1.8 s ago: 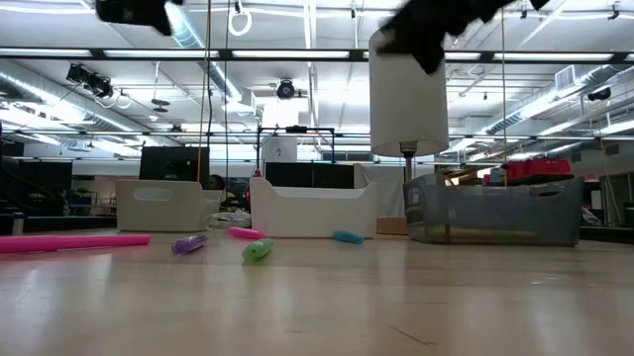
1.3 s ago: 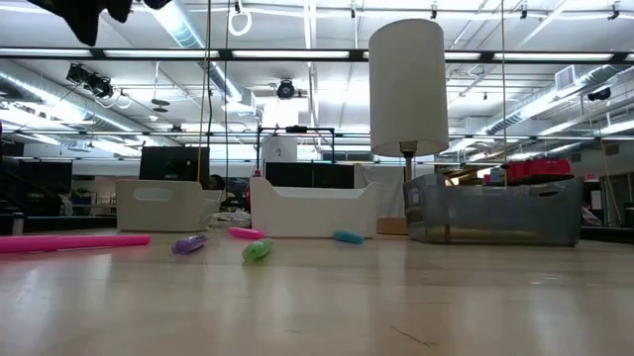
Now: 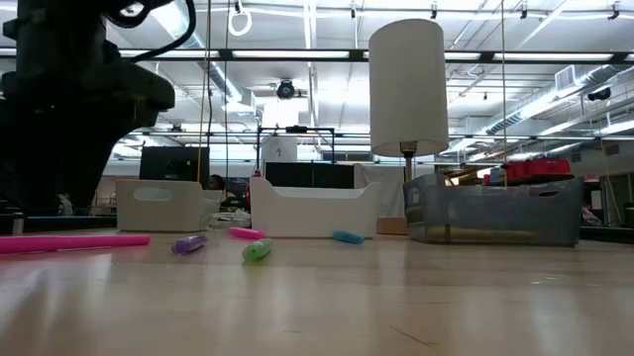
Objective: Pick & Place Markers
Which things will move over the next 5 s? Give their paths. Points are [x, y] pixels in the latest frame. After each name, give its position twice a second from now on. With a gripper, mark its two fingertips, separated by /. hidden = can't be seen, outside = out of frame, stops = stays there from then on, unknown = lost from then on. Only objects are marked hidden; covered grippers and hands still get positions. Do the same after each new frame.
long pink marker: [71, 243] [71, 243] [67, 243] [69, 217] [63, 187] [74, 151] [165, 68] [249, 17] [299, 6] [320, 3] [321, 4]
robot's left gripper: [46, 209]/[81, 205] [59, 249]/[93, 251] [60, 254]/[66, 254] [58, 232]/[62, 232] [59, 185]/[58, 184] [46, 165]/[41, 164] [184, 61]/[180, 61] outside outside outside outside

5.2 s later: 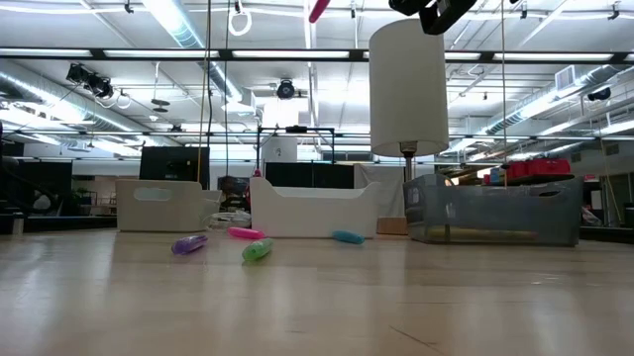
long pink marker: [322, 4] [328, 8] [354, 23] [400, 56] [465, 117] [489, 140] [479, 148] [475, 166] [479, 188] [490, 211] [501, 233]
robot's right gripper: outside outside outside [440, 49]/[440, 50] [546, 145]/[546, 146] [561, 152]/[561, 152] [528, 163]/[528, 163] [517, 170]/[516, 170] [525, 201]/[525, 201] [528, 205]/[525, 204] [532, 205]/[520, 204]

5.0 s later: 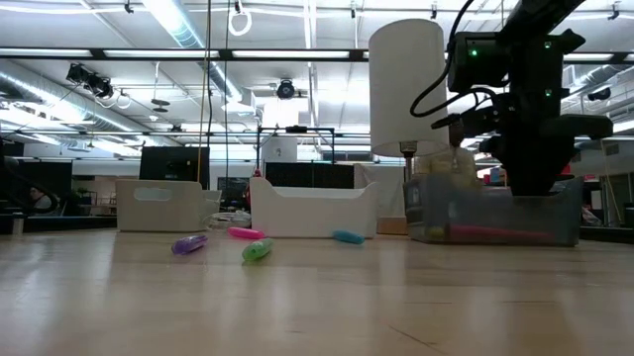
purple highlighter: [189, 244] [189, 244] [189, 244] [189, 244] [189, 244] [189, 244] [189, 244] [189, 244] [189, 244] [181, 243] [161, 199]
robot's left gripper: outside outside outside outside [228, 58]/[256, 36] [187, 74]/[223, 62] [172, 150]/[217, 145] [163, 224]/[210, 224] [178, 250]/[217, 250] [178, 250]/[185, 251] [151, 232]/[152, 235]
robot's right gripper: [532, 205]/[520, 204] [503, 176]/[496, 177] [413, 97]/[411, 105] outside outside outside outside outside outside outside outside

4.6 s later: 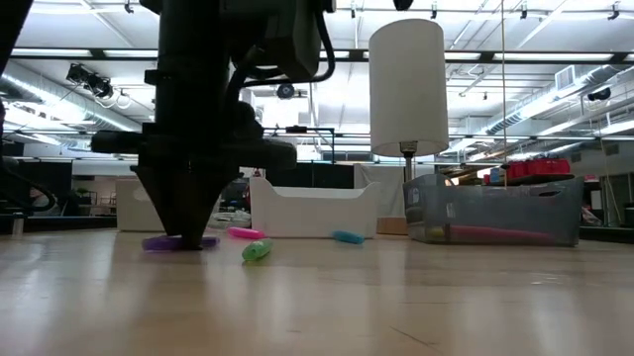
purple highlighter: [179, 243] [157, 188] [135, 132] [117, 88] hidden hidden hidden hidden hidden hidden hidden
robot's left gripper: [172, 248]/[179, 250] [154, 228]/[154, 230] [151, 159]/[147, 158] [112, 82]/[102, 79] [150, 64]/[141, 64] outside outside outside outside outside outside

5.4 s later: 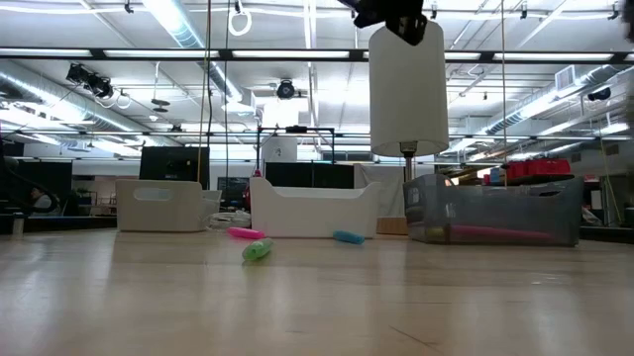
purple highlighter: hidden [328, 39] [324, 102] [301, 105] [302, 136] hidden hidden hidden hidden hidden hidden
robot's right gripper: [360, 13]/[360, 14] [348, 68]/[348, 68] [353, 120]/[353, 120] [323, 121]/[323, 121] [324, 174]/[324, 174] [336, 214]/[335, 213] [334, 213]/[333, 210] [332, 142]/[334, 143] outside outside outside

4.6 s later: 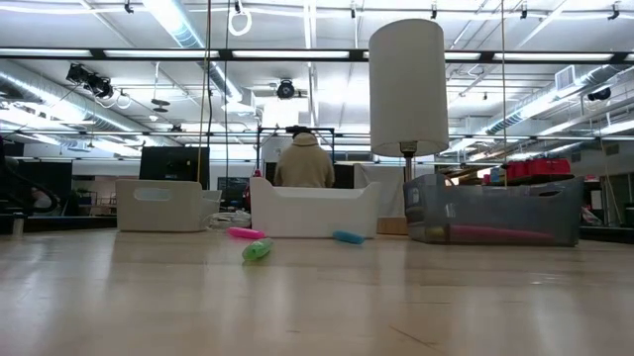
green highlighter: [258, 249] [258, 249] [258, 249] [257, 249] [253, 250] [250, 250] [245, 250] [245, 235] [265, 171] [303, 138] [330, 139]
robot's left gripper: outside outside [221, 72]/[267, 64] [238, 155]/[284, 154] [239, 212]/[286, 213] [231, 254]/[279, 254] [240, 255]/[254, 256] [243, 241]/[252, 242] [268, 175]/[272, 173] [308, 135]/[307, 132] [335, 142]/[334, 140]

